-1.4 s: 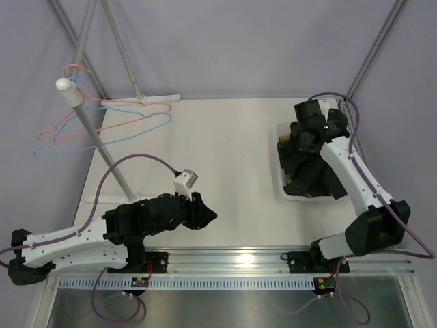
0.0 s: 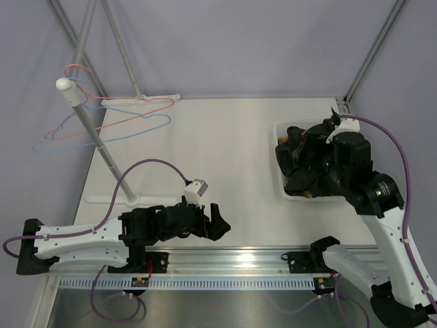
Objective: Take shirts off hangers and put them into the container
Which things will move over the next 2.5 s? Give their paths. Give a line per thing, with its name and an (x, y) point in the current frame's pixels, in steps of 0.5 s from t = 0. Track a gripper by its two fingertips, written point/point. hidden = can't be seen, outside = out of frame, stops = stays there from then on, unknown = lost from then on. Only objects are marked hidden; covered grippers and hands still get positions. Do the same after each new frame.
robot's left gripper: (210, 219)/(229, 226) (206, 199)/(230, 208) (193, 201)/(216, 208) (189, 203)/(208, 210) (188, 191)/(198, 204) (185, 192)/(193, 208)
robot's right gripper: (295, 153)/(321, 156) (269, 178)/(285, 174) (264, 185)/(277, 179) (272, 194)/(282, 176) (275, 197)/(284, 176) (271, 193)/(282, 175)

